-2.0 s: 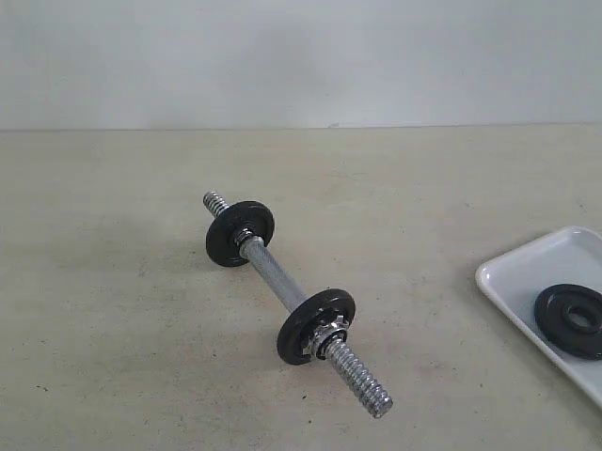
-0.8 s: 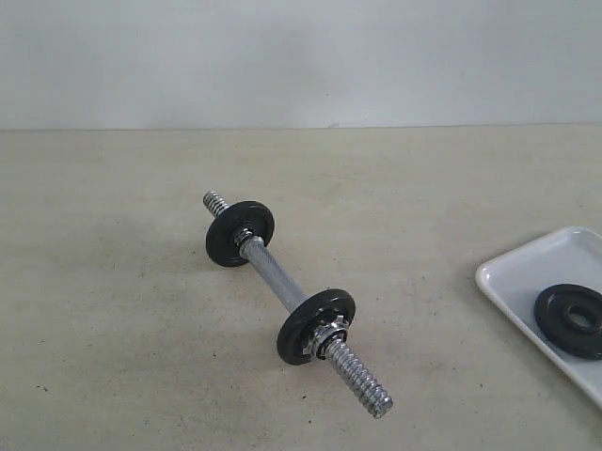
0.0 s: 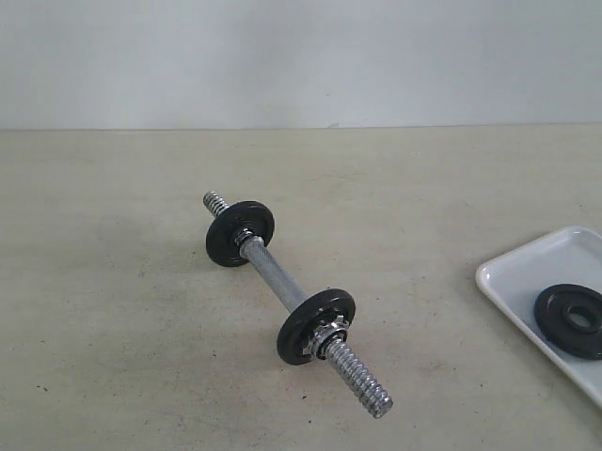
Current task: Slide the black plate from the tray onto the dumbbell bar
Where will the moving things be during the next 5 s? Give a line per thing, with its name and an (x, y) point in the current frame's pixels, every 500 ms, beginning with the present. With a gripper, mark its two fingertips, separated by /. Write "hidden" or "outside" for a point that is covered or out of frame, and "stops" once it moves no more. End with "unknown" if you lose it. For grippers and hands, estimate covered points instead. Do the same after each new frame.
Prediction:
robot's left gripper: outside outside outside outside outside outside (61, 176)/(65, 175) (109, 207)/(112, 207) (138, 204)/(141, 205) (239, 226)/(241, 228) (266, 231)/(268, 233)
robot's right gripper: outside outside outside outside outside outside (584, 250)/(584, 250) (582, 261)/(582, 261) (585, 199)/(585, 199) (583, 211)/(583, 211) (582, 222)/(582, 222)

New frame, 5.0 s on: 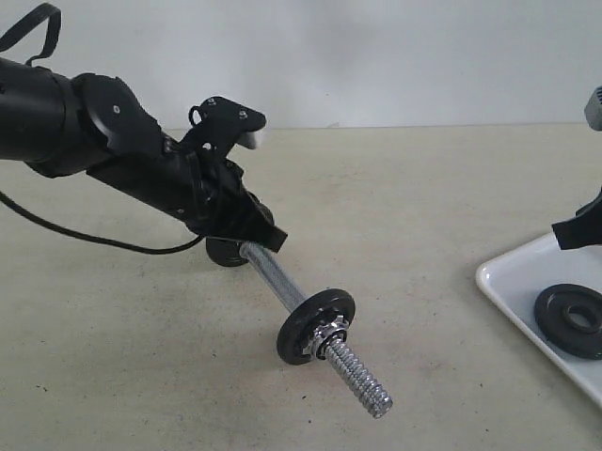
chrome dumbbell bar with black plates: (285, 288) (285, 288) (285, 288) (285, 288) (273, 290) (262, 292) (247, 292) (228, 281) stops
robot's left gripper: (266, 231)/(268, 233) (267, 225)/(270, 224) (251, 282)/(307, 247) (256, 292)/(306, 250) (274, 287)/(297, 265) (277, 281)/(296, 270) (278, 275)/(295, 279) (261, 274)/(270, 290) stops
robot's right gripper: (582, 222)/(582, 222) (579, 222)/(579, 222) (575, 216)/(575, 216) (574, 213)/(574, 213) (575, 212)/(575, 212) (574, 211)/(574, 211) (574, 213)/(574, 213) (576, 232)/(576, 232) outside (571, 285)/outside (548, 275)/outside

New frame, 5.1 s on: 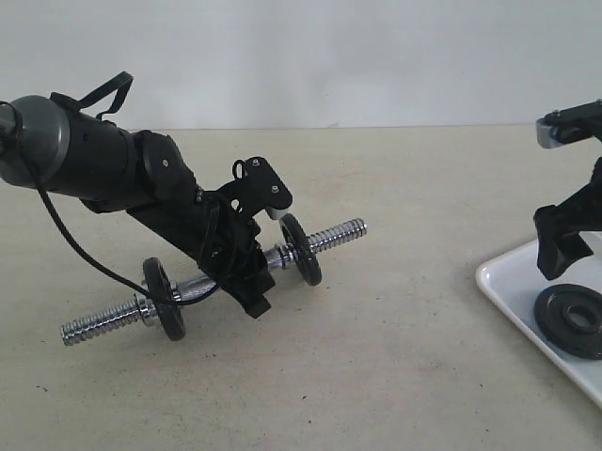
robot's right gripper: (546, 274)/outside (536, 301)/outside (536, 320)/outside (533, 307)/outside (548, 308)/outside (528, 307)/outside (524, 305)/outside (537, 307)/outside (537, 310)/outside (536, 333)/outside (531, 333)/outside

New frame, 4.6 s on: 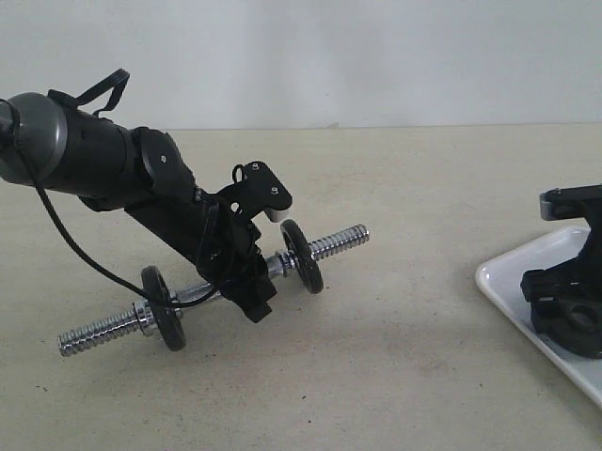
robot's right gripper: (535, 333)/outside (525, 331)/outside (515, 327)/outside (514, 328)/outside (514, 329)/outside (539, 332)/outside (537, 332)/outside (537, 332)/outside (537, 332)/outside (531, 330)/outside (530, 329)/outside

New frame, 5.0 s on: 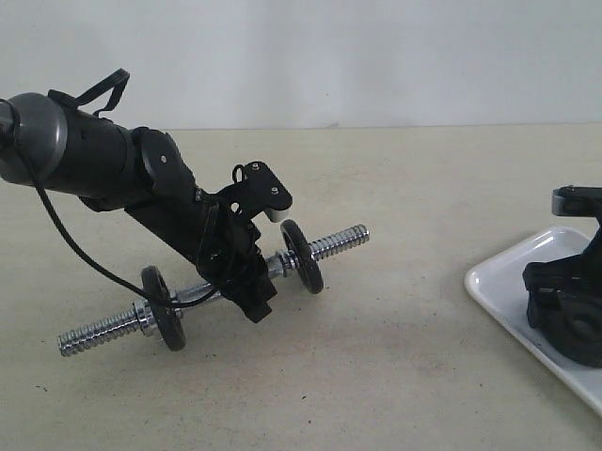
chrome dumbbell bar with black plates: (224, 287) (224, 287) (224, 287) (224, 287) (224, 287) (224, 287) (224, 287) (223, 289) (222, 294) (220, 299) (221, 292)
black weight plate: (580, 329) (580, 329) (580, 329) (580, 329) (580, 329) (577, 324) (579, 295) (569, 259) (540, 227) (510, 196) (487, 175)
robot's right gripper: (530, 329)/outside (531, 333)/outside (532, 337)/outside (530, 338)/outside (537, 340)/outside (530, 331)/outside (528, 321)/outside (552, 241)/outside (495, 208)/(557, 180) (478, 209)/(526, 167) (461, 205)/(502, 161)

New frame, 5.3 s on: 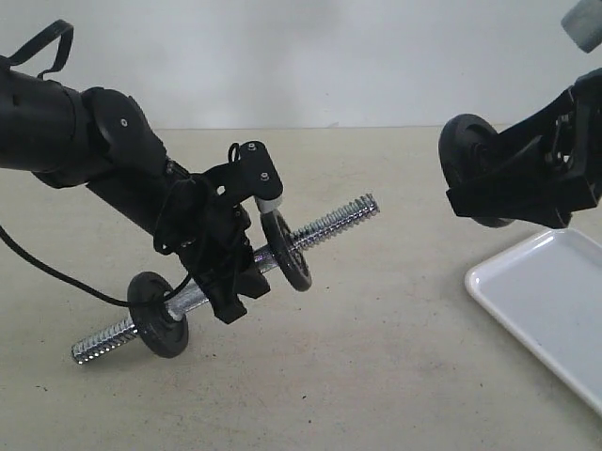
black weight plate: (479, 170) (465, 175) (441, 183) (457, 172) (454, 168) (435, 173) (420, 177) (408, 181) (396, 186) (387, 189) (387, 182)
robot's right gripper: (449, 197)/(486, 153) (439, 202)/(467, 156) (418, 204)/(440, 171) (435, 188)/(459, 164) (430, 174)/(455, 156) (418, 180)/(443, 172) (392, 190)/(416, 180) (391, 185)/(416, 177) (386, 186)/(411, 180) (363, 198)/(387, 189) (361, 189)/(390, 179)

